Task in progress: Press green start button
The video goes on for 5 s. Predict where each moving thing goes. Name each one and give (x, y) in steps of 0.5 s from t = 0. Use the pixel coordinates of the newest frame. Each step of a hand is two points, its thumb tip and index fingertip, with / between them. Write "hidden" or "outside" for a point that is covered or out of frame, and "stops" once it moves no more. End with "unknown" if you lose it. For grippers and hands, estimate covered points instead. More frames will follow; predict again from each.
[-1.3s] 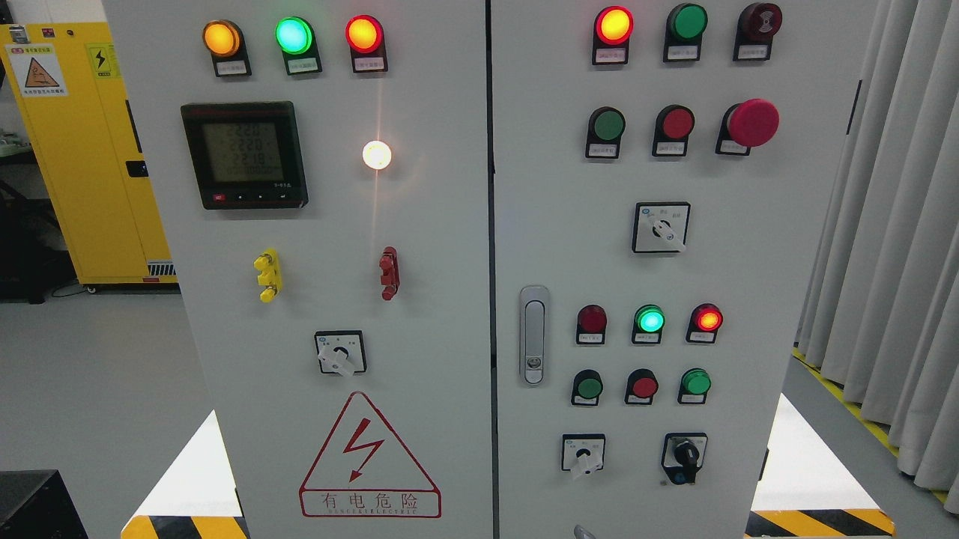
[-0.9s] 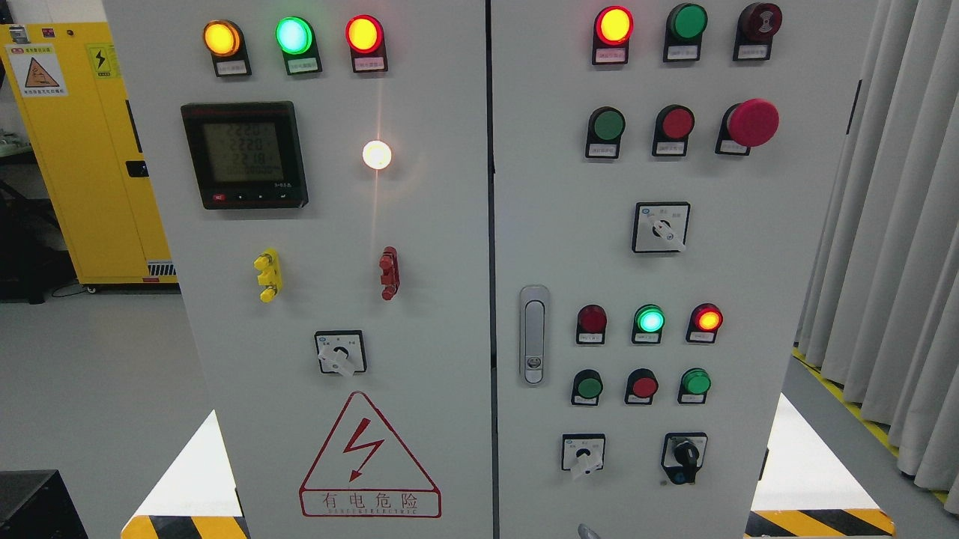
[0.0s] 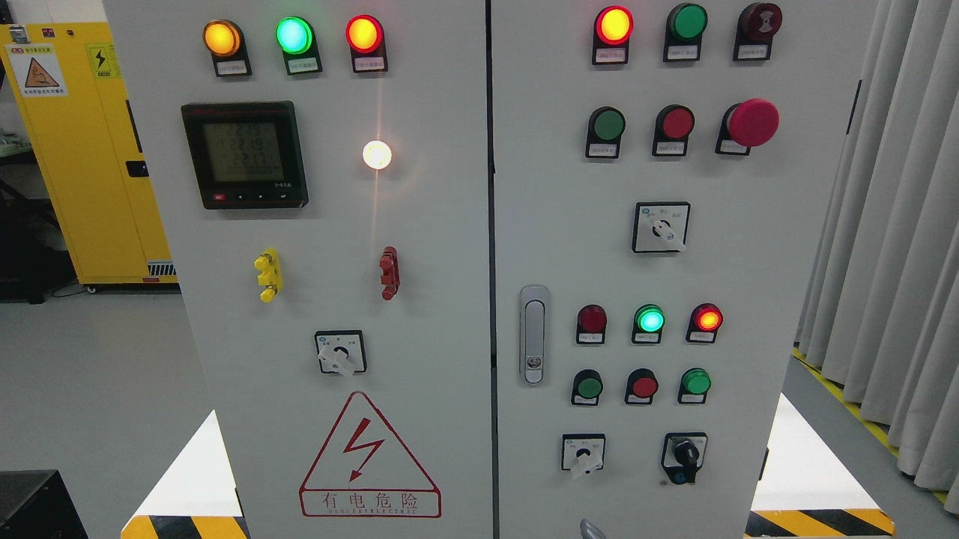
robot hand: (565, 538)/(583, 521) (560, 538)/(578, 509) (560, 533)/(569, 448) (570, 496)/(574, 418) (581, 464)/(580, 393) (591, 459)/(591, 389) (592, 458)/(592, 389) (593, 457)/(593, 388) (595, 457)/(593, 387) (589, 477)/(599, 402) (581, 503)/(607, 422)

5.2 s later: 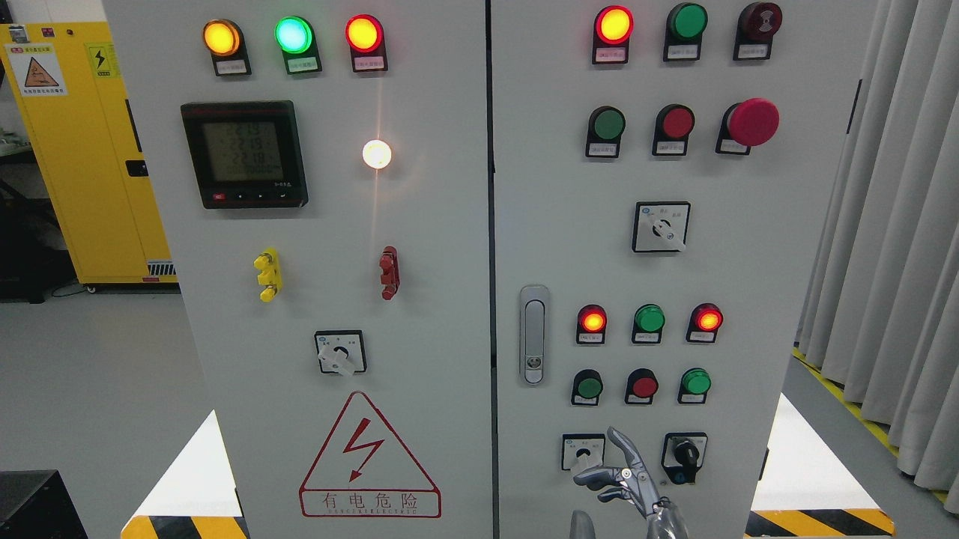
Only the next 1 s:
robot hand: (578, 514)/(610, 430) (578, 528)/(605, 440) (577, 538)/(601, 448)

